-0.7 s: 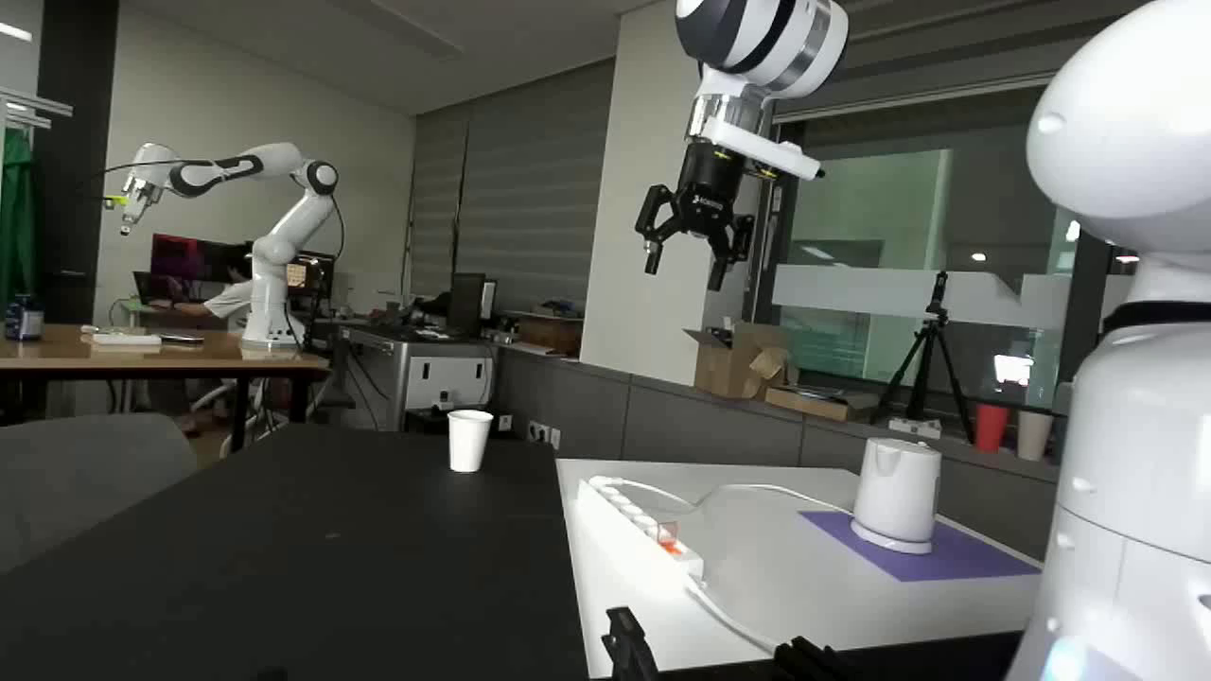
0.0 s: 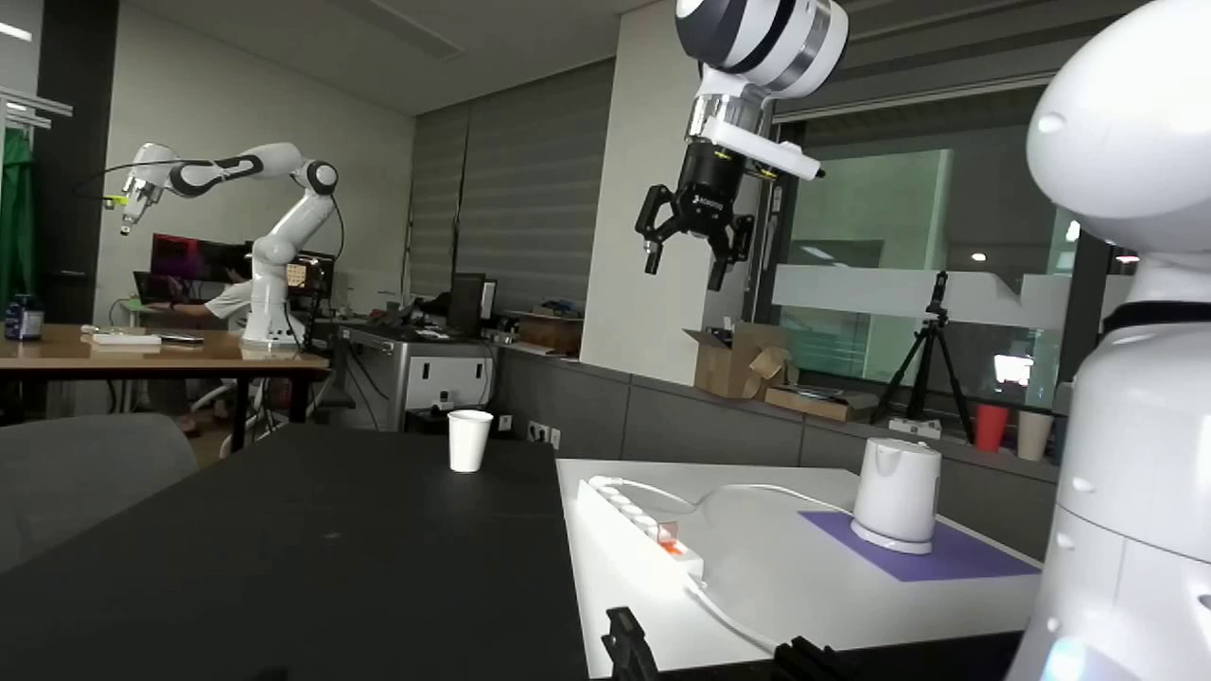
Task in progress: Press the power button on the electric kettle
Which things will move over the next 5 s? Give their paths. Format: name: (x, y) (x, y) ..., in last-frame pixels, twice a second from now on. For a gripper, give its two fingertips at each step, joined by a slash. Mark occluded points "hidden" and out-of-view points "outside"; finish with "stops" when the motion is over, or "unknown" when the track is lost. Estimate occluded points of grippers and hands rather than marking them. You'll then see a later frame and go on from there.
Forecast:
gripper: (709, 289)/(652, 274) (710, 289)/(653, 274) (809, 296)/(753, 286) (876, 313)/(819, 303) (870, 312)/(814, 302) (887, 311)/(831, 305) (944, 341)/(907, 340) (943, 369)/(935, 368) (941, 385)/(940, 385) (942, 389)/(941, 389) (941, 420)/(940, 420)

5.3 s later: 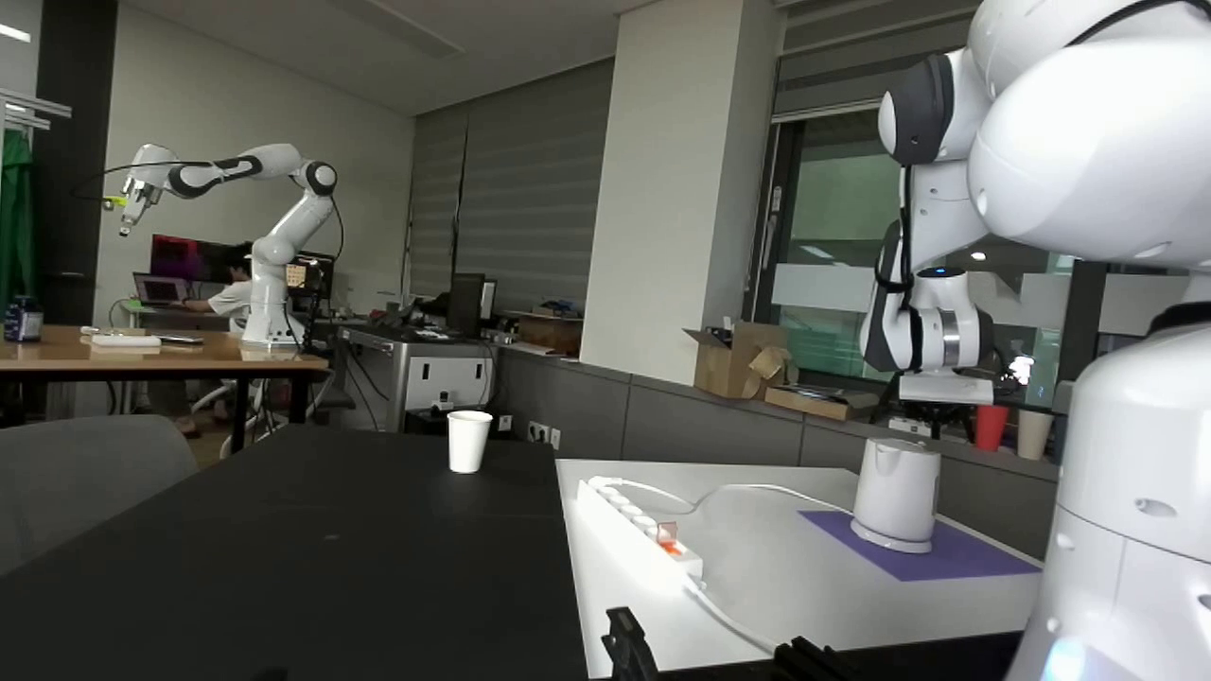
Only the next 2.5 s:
gripper: (938, 434)/(938, 434) (928, 433)/(928, 433) (935, 441)/(935, 441) (933, 440)/(933, 440) (921, 437)/(920, 437) (914, 415)/(914, 415)

